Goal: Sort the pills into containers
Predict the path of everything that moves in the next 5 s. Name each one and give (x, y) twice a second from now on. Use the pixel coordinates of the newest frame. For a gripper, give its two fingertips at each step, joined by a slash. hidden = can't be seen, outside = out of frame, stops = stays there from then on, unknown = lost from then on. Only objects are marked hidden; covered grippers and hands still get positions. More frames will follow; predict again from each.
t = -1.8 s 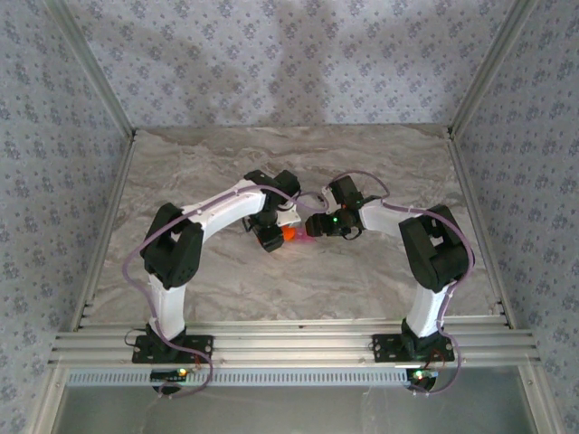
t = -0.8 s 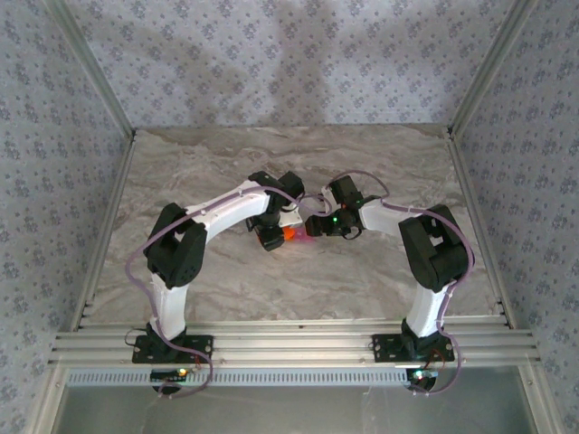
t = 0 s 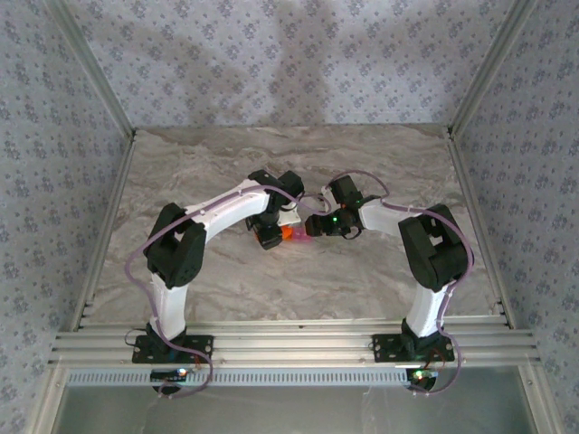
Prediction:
orange pill bottle: (274, 231) (274, 228) (275, 229) (276, 232) (276, 232) (274, 234) (277, 232) (277, 231) (282, 220) (291, 199) (299, 162)
robot's left gripper: (260, 230)/(267, 243) (260, 226)/(268, 240) (261, 228)/(267, 242) (262, 230)/(268, 244) (262, 231)/(269, 245) (259, 233)/(268, 246) (262, 232)/(271, 245) (263, 232)/(273, 244) (269, 222)/(280, 234) (280, 203)/(292, 215) (290, 166)/(302, 179)
robot's right gripper: (308, 231)/(322, 230) (307, 231)/(322, 230) (307, 231)/(321, 230) (307, 231)/(321, 230) (307, 231)/(321, 230) (307, 231)/(321, 230) (307, 231)/(321, 230) (307, 231)/(321, 230) (314, 226)/(329, 225) (338, 206)/(354, 209) (350, 189)/(367, 193)

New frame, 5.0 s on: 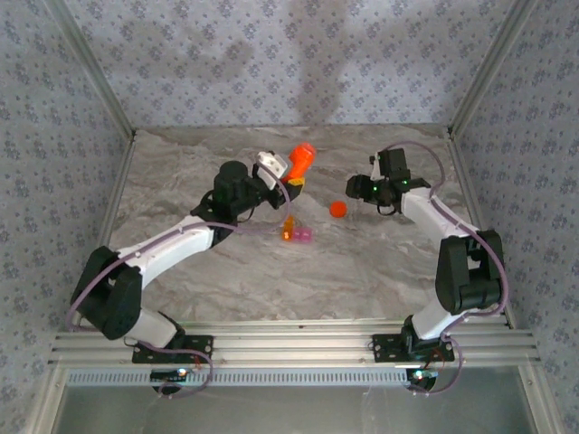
orange pill bottle: (299, 162) (299, 163) (298, 163) (298, 164) (297, 167) (296, 168) (297, 168) (299, 173) (301, 177) (302, 181) (303, 184)
orange bottle cap: (337, 209) (337, 209) (337, 209) (337, 209) (337, 209) (337, 209) (340, 208) (346, 194) (350, 174) (346, 159) (333, 160)
robot's left gripper: (290, 165)/(302, 178) (297, 157)/(309, 169) (296, 162)/(307, 175) (295, 165)/(306, 178) (294, 168)/(304, 181) (293, 168)/(303, 181) (294, 169)/(304, 182) (297, 173)/(307, 185) (300, 181)/(309, 193) stops
robot's right gripper: (350, 189)/(367, 193) (351, 182)/(368, 185) (336, 196)/(354, 196) (330, 203)/(349, 201) (329, 210)/(347, 207) (330, 211)/(347, 208) (332, 210)/(346, 208) (337, 196)/(350, 195) (347, 174)/(360, 176) (341, 155)/(354, 158) (324, 158)/(336, 159)

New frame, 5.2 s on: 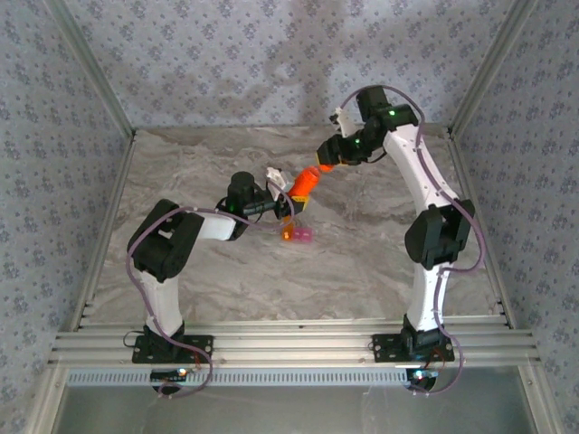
orange bottle cap: (326, 164) (320, 174) (319, 176) (317, 179) (314, 181) (311, 183) (307, 184) (303, 184) (302, 181) (305, 172) (306, 169)
robot's left gripper: (301, 185)/(308, 197) (301, 187)/(308, 199) (301, 189)/(308, 201) (303, 190)/(309, 203) (301, 192)/(307, 204) (300, 194)/(306, 206) (296, 197)/(303, 209) (294, 198)/(301, 209) (294, 194)/(302, 205) (297, 183)/(305, 196) (298, 182)/(306, 194)
robot's right gripper: (318, 163)/(330, 163) (314, 173)/(325, 173) (312, 177)/(323, 177) (311, 179)/(321, 179) (309, 180)/(317, 181) (307, 182)/(316, 183) (299, 185)/(309, 185) (296, 185)/(307, 185) (294, 183)/(307, 183) (289, 175)/(308, 177) (297, 153)/(315, 157)

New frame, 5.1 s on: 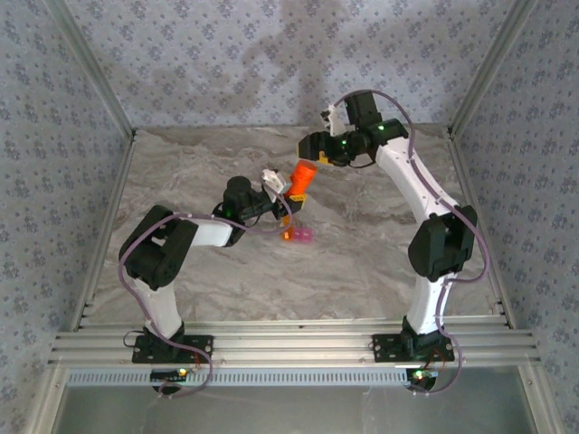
robot's right gripper: (299, 154)/(316, 159) (302, 151)/(319, 156) (296, 162)/(313, 166) (297, 168)/(308, 169) (296, 169)/(308, 168) (295, 170)/(307, 168) (294, 172)/(309, 170) (294, 168)/(314, 168) (304, 152)/(327, 153) (311, 147)/(329, 149) (304, 157)/(319, 158)

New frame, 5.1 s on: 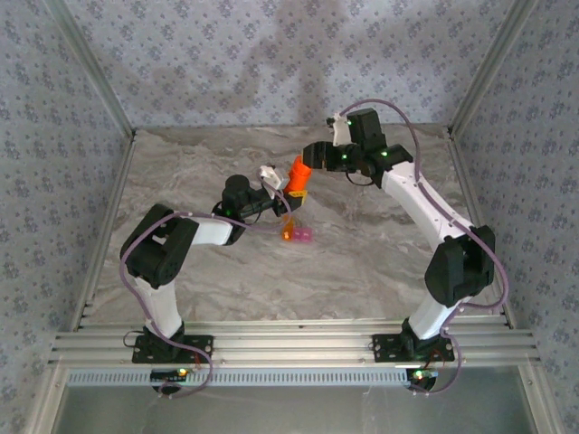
robot's right gripper: (303, 157)/(318, 159) (303, 161)/(318, 162) (305, 163)/(320, 164) (312, 154)/(329, 157) (315, 145)/(342, 148) (304, 151)/(328, 147) (298, 148)/(322, 140) (293, 153)/(313, 144) (289, 158)/(306, 150) (292, 154)/(302, 149) (293, 153)/(303, 148)

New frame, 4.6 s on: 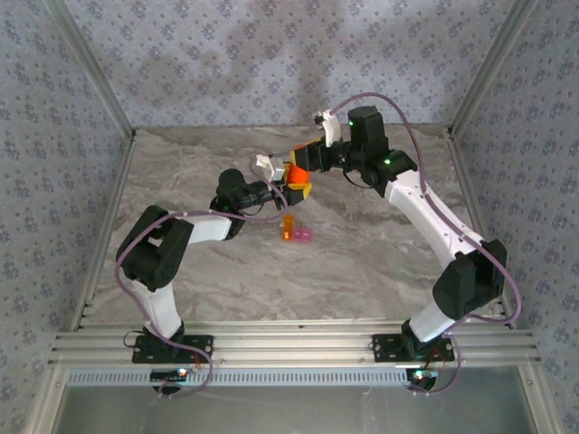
orange pill bottle: (299, 169) (299, 169) (297, 172) (296, 174) (295, 177) (293, 178) stops
orange bottle cap: (302, 154) (302, 153) (301, 156) (300, 159) (299, 162) (296, 163) stops
robot's left gripper: (304, 171)/(310, 184) (303, 170)/(309, 183) (303, 171)/(309, 184) (301, 179)/(306, 191) (300, 180)/(306, 191) (299, 180)/(305, 192) (299, 181)/(304, 193) stops
robot's right gripper: (292, 154)/(302, 149) (293, 152)/(303, 148) (292, 156)/(301, 151) (291, 165)/(299, 158) (290, 164)/(299, 159) (286, 165)/(296, 160) (286, 167)/(295, 161) (285, 169)/(295, 163) (288, 170)/(299, 164) stops

